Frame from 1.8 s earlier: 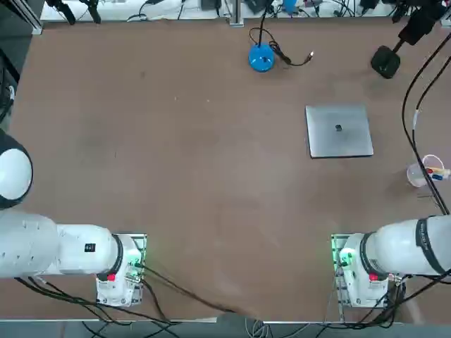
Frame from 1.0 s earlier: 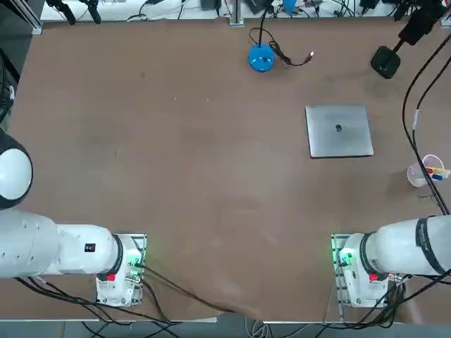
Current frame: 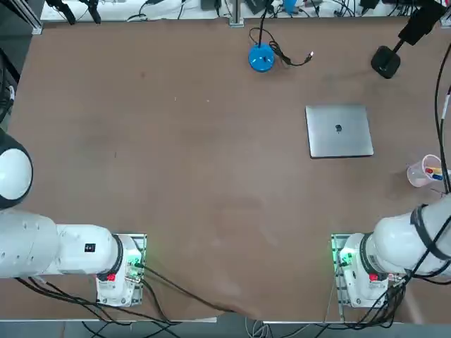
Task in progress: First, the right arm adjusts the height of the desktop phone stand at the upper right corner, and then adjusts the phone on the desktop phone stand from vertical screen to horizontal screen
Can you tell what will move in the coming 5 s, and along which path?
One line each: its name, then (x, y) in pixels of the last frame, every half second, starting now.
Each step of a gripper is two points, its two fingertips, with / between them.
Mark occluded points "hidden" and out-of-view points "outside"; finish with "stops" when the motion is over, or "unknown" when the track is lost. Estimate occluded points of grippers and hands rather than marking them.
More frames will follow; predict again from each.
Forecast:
black phone: (423, 23) (423, 23) (423, 23) (423, 23) (422, 23) (422, 24) (421, 26) (415, 33) (408, 42) stops
right gripper: outside outside (412, 6)/(437, 8) (412, 9)/(437, 12) (413, 11)/(437, 15) (413, 13)/(436, 17) (412, 15)/(434, 20) (407, 22)/(429, 27) (400, 32)/(423, 36) (399, 35)/(421, 38) (397, 33)/(426, 36)

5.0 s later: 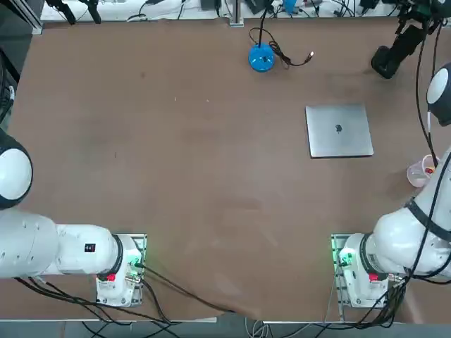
right gripper: (397, 33)/(426, 36) (392, 17)/(422, 20) (385, 10)/(415, 9) (375, 30)/(403, 21) (377, 47)/(404, 34) (384, 52)/(411, 41) (389, 46)/(416, 46) (391, 42)/(417, 49) (393, 41)/(414, 51) stops

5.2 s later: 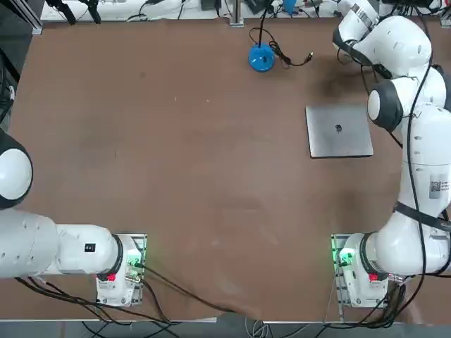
right gripper: (395, 41)/(413, 51) (395, 40)/(413, 51) (395, 40)/(412, 51) (396, 39)/(412, 52) (397, 37)/(410, 52) (398, 36)/(408, 53) (400, 36)/(406, 53) (401, 35)/(404, 54) (403, 35)/(402, 54) stops

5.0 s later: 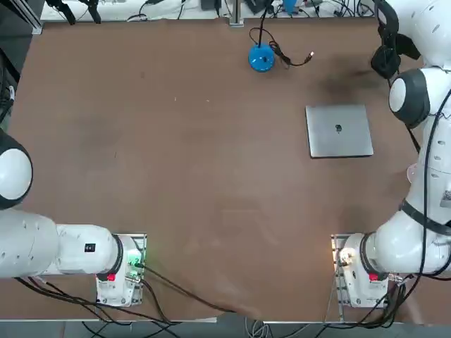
right gripper: (406, 34)/(399, 53) (408, 30)/(398, 52) (410, 24)/(396, 42) (413, 14)/(395, 23) outside outside (419, 19)/(393, 25) (421, 23)/(396, 25) (425, 32)/(402, 23) (427, 30)/(404, 21) (419, 27)/(393, 28)

